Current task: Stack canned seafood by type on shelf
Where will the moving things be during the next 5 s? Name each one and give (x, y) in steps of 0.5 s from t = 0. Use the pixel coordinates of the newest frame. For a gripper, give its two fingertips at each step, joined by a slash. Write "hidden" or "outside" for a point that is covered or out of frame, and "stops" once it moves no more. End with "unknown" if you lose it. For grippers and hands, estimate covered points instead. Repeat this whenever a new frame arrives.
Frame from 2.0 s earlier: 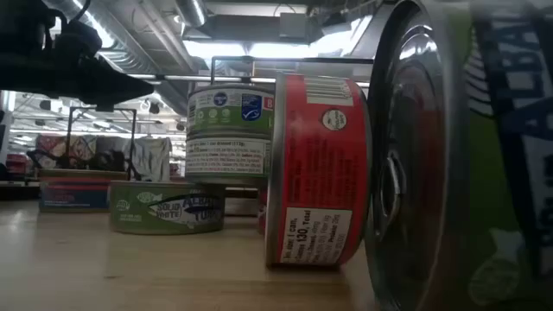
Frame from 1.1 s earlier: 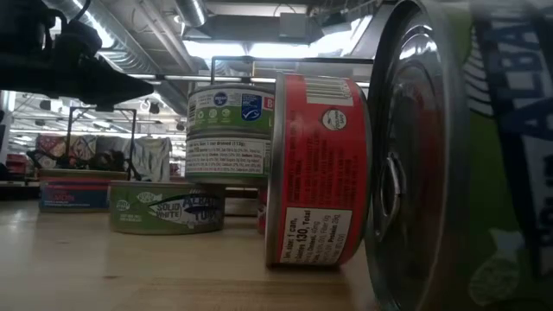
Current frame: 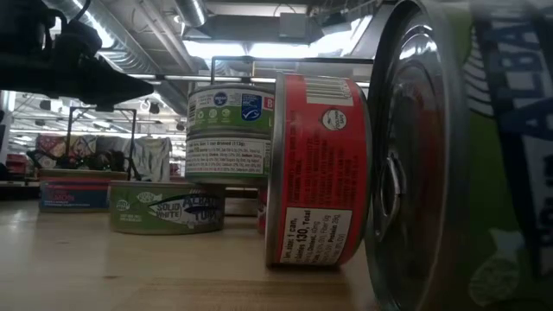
robot's left gripper: (155, 90)/(154, 88) (155, 77)/(155, 75) (153, 35)/(152, 31) outside outside outside outside outside outside outside outside

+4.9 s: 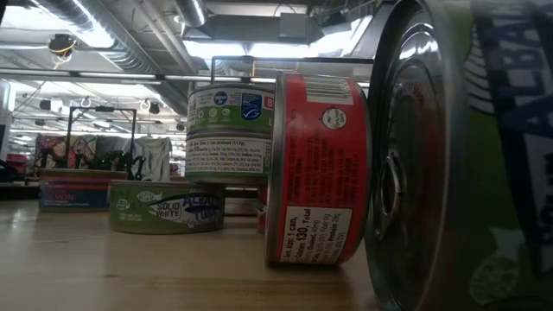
red tuna can: (319, 169) (319, 169) (319, 169) (319, 169) (319, 169) (318, 166) (307, 163) (258, 100) hidden (298, 3) (271, 45)
green albacore tuna can: (473, 160) (473, 160) (473, 160) (473, 160) (473, 160) (479, 160) (484, 159) stops
robot's left gripper: outside (253, 35)/(309, 13) (256, 50)/(332, 10) (257, 95)/(380, 35) (269, 137)/(386, 84) (268, 150)/(362, 113) (283, 127)/(340, 104) (247, 88)/(299, 67) outside outside (264, 39)/(272, 34)

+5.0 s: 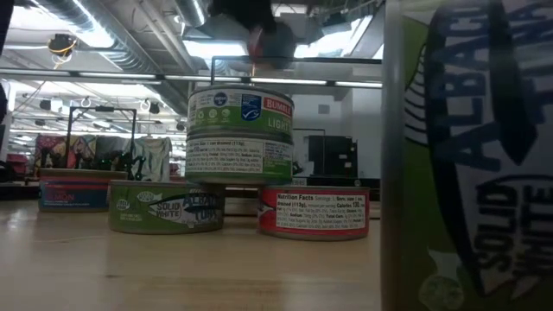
robot's left gripper: (264, 39)/(272, 34) (256, 96)/(256, 100) (262, 128)/(258, 134) (265, 147)/(261, 154) (264, 153)/(258, 160) (266, 152)/(258, 162) (267, 150)/(259, 161) (261, 115)/(256, 125) (236, 93)/(230, 101) (216, 63)/(215, 67) (214, 53)/(213, 53)
robot's right gripper: (462, 61)/(435, 82) (462, 61)/(435, 82) (462, 61)/(435, 82) (462, 61)/(435, 82) (461, 61)/(435, 82) (461, 61)/(435, 82) (461, 61)/(435, 82) (467, 32)/(437, 58) outside outside outside

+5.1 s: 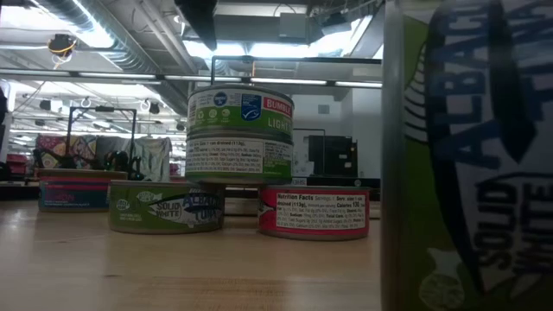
green albacore tuna can: (486, 157) (486, 157) (486, 157) (486, 157) hidden hidden hidden hidden (358, 21) (334, 101) (319, 143)
robot's left gripper: (214, 51)/(214, 51) (220, 42)/(225, 38) (224, 31)/(230, 23) (224, 29)/(230, 20) (224, 29)/(229, 20) (223, 29)/(229, 21) (223, 30)/(228, 23) (223, 39)/(228, 36) (222, 44)/(226, 43) stops
robot's right gripper: outside outside outside outside/(367, 58) (528, 45)/(412, 54) outside outside outside outside (337, 91)/(333, 85) (332, 140)/(328, 131)

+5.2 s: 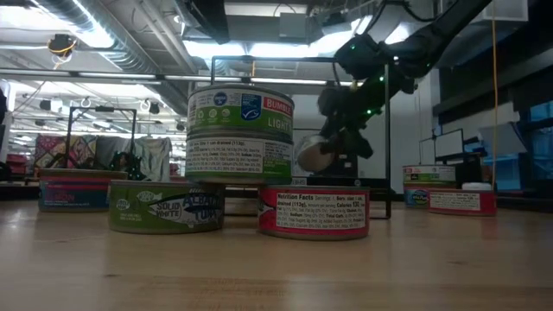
green albacore tuna can: (314, 154) (313, 159) (311, 165) (310, 168) (310, 170) stops
robot's left gripper: (222, 44)/(227, 42) (222, 44)/(227, 42) (222, 44)/(227, 42) (222, 44)/(227, 42) (223, 42)/(226, 40) (215, 27)/(218, 22) (202, 19)/(204, 7) outside outside (231, 43)/(209, 23) (235, 92)/(209, 95)
robot's right gripper: (323, 144)/(321, 134) (319, 153)/(316, 143) (323, 163)/(318, 150) (325, 164)/(319, 147) (337, 161)/(332, 142) (351, 125)/(349, 108) (377, 72)/(382, 62) (402, 17)/(391, 40) outside outside (359, 73)/(325, 48)

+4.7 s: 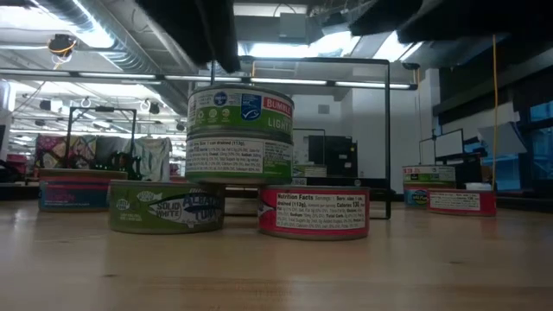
green Bumble Bee tuna can: (240, 112) (240, 112) (244, 113) (249, 115) (256, 118) (258, 118) (261, 115) (264, 112) (276, 107) (279, 104) (280, 101)
green Bumble Bee tuna can: (239, 159) (239, 159) (242, 159) (247, 159) (255, 161) (257, 160) (260, 159) (262, 160) (267, 161) stops
robot's left gripper: (233, 71)/(205, 64) (238, 92)/(212, 97) (236, 105)/(216, 112) (235, 105)/(226, 109) (231, 106)/(231, 106) (239, 96)/(239, 96) (244, 92)/(244, 92) (247, 90)/(247, 90) (261, 82)/(261, 82) (267, 78)/(267, 78) (267, 74)/(266, 75)
robot's right gripper: (395, 19)/(350, 16) (353, 88)/(320, 59) (340, 85)/(310, 57) (338, 84)/(309, 56) (339, 86)/(308, 54) (339, 88)/(307, 51) (338, 95)/(306, 55) (316, 121)/(293, 72) (313, 130)/(294, 80) (309, 122)/(292, 74) (306, 109)/(296, 85)

